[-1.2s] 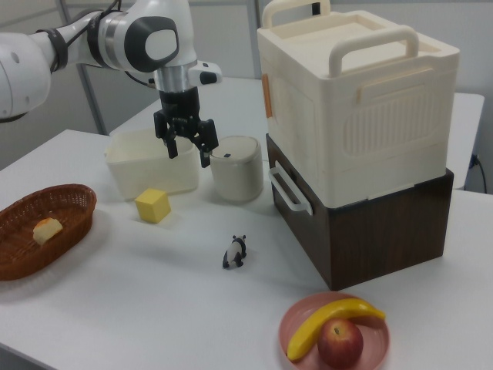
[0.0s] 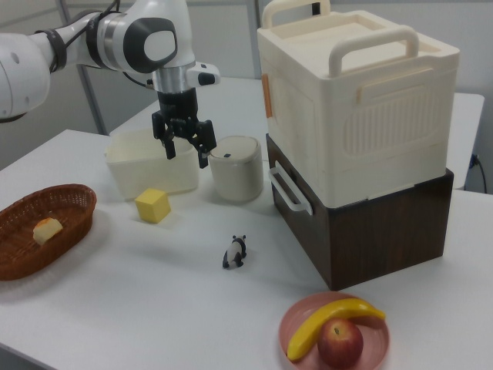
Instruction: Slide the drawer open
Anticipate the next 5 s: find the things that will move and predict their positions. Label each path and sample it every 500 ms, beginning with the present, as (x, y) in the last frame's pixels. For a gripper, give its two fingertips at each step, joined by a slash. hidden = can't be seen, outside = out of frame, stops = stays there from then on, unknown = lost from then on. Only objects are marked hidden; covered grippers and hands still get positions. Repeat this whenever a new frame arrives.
gripper: (203, 167)/(173, 159) (204, 170)/(173, 162) (203, 173)/(173, 165) (203, 174)/(175, 167) (204, 174)/(177, 167) (226, 169)/(195, 168) (257, 170)/(224, 175) (285, 165)/(254, 180) (285, 172)/(255, 188) (280, 183)/(252, 199) (278, 187)/(260, 198)

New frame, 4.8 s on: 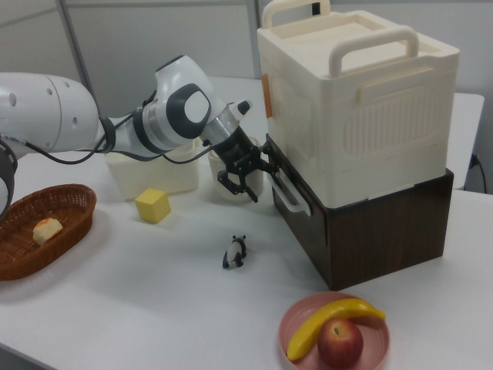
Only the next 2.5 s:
dark wooden drawer with white handle: (337, 186) (325, 189) (313, 192) (306, 194) (302, 195) (299, 196)
gripper: (280, 185)/(256, 200) (274, 190)/(263, 197) (256, 196)/(245, 204) (237, 198)/(225, 205) (235, 185)/(217, 196) (200, 172)/(176, 180)

